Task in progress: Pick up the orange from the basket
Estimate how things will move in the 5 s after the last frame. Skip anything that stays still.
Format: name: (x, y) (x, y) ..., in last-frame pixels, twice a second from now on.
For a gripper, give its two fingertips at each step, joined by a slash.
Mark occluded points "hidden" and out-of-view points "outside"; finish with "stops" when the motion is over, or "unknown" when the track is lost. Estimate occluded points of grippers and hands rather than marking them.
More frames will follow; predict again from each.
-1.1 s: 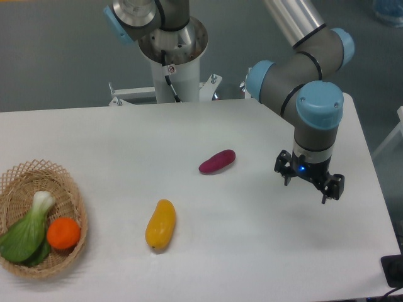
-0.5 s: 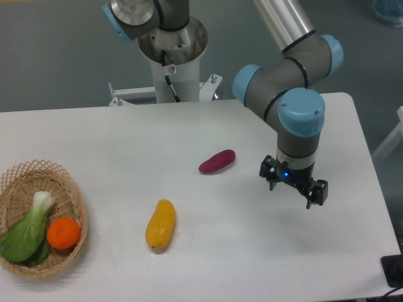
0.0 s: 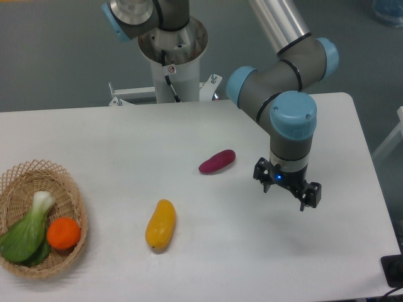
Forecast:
orange: (64, 233) (64, 233) (64, 233) (64, 233) (64, 233) (64, 233) (64, 233) (64, 233) (64, 233) (62, 236) (55, 233)
gripper: (301, 208)/(268, 191) (263, 213)/(228, 202) (194, 224)/(156, 218) (137, 220)/(97, 219) (103, 218)/(62, 224) (79, 214)/(40, 224) (78, 220)/(39, 233) (79, 225)/(41, 238) (79, 226)/(42, 237) (72, 231)/(49, 238) (66, 228)/(42, 234)

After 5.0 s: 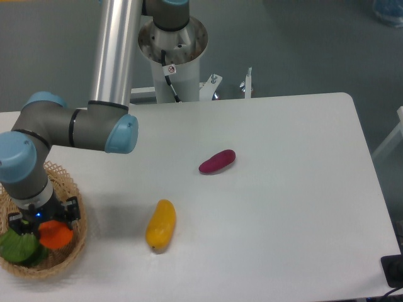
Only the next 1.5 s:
orange: (55, 233) (97, 236) (180, 220) (243, 210)
gripper: (66, 228)/(42, 234) (97, 230)/(73, 237) (196, 215)/(174, 220) (259, 205)/(237, 207)

